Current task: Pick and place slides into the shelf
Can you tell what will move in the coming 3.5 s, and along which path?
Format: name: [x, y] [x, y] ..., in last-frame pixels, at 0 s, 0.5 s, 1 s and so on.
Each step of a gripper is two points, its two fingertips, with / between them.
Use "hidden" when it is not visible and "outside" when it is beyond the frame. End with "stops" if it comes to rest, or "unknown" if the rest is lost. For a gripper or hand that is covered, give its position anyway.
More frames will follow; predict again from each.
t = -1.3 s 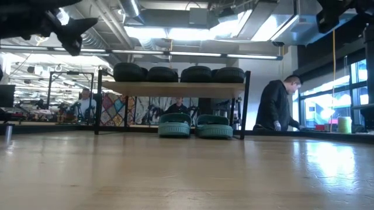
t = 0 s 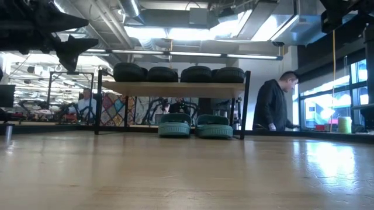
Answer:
robot's left gripper: [98, 41]/[88, 24] [99, 50]/[90, 34] stops
robot's right gripper: outside outside/[309, 2] outside/[305, 19] outside/[305, 23] stops

